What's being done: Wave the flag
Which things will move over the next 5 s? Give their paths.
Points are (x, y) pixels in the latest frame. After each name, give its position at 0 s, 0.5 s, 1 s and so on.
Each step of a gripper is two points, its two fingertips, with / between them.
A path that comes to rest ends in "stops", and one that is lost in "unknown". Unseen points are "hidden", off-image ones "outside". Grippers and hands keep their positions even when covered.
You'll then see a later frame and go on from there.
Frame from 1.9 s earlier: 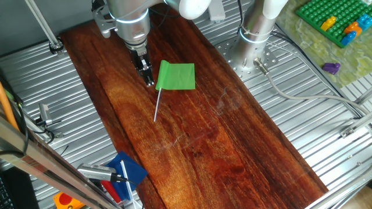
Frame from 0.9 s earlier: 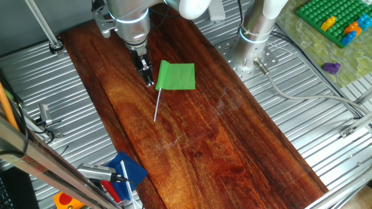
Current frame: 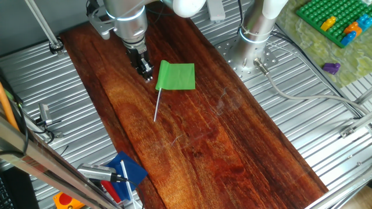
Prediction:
gripper: (148, 81)/(140, 72) (145, 77)/(144, 77) (144, 77)/(144, 77) (144, 77)/(144, 77) (143, 77)/(143, 77) (139, 78)/(139, 78) (135, 80)/(135, 80) (131, 83)/(131, 83) (131, 90)/(131, 90) (134, 96)/(134, 96) (139, 100)/(139, 100)

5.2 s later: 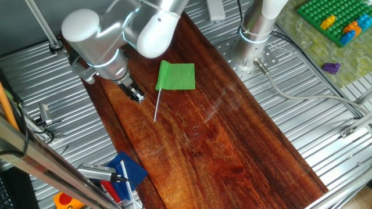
gripper: (140, 100)/(140, 100) (142, 103)/(142, 103) (146, 103)/(146, 103) (148, 105)/(148, 105) (150, 107)/(150, 107) (151, 107)/(150, 107) (153, 109)/(150, 107) (155, 111)/(151, 110) stops

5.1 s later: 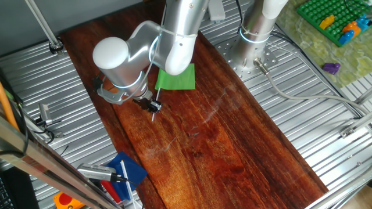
small green flag: (173, 80) (173, 80) (173, 80) (173, 80) (177, 81) (182, 82) (182, 81) (177, 77) (167, 68) (150, 54) (134, 41)
gripper: (156, 112)/(152, 110) (154, 111)/(154, 111) (155, 112)/(153, 111) (156, 112)/(152, 111) (156, 112)/(152, 111) (155, 112)/(154, 111) (151, 107)/(151, 107) (148, 95)/(148, 95) (141, 84)/(141, 84) (127, 73)/(127, 73) (117, 69)/(116, 69)

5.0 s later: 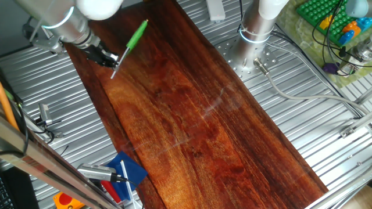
small green flag: (134, 41) (142, 46) (157, 61) (168, 72) (170, 75) (169, 74) (170, 72) (162, 69) (154, 68) (151, 69) (150, 70)
gripper: (116, 69)/(116, 69) (119, 74)/(119, 74) (131, 87)/(131, 87) (141, 98)/(140, 98) (140, 99)/(140, 99) (140, 99)/(140, 98) (139, 96)/(139, 96) (131, 89)/(130, 88) (130, 91)/(130, 91) (131, 94)/(131, 94) (132, 97)/(132, 97)

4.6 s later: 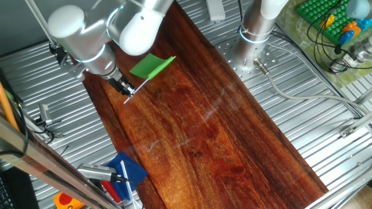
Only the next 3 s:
gripper: (131, 95)/(131, 95) (133, 97)/(132, 97) (133, 99)/(133, 98) (132, 100)/(132, 100) (132, 103)/(131, 102) stops

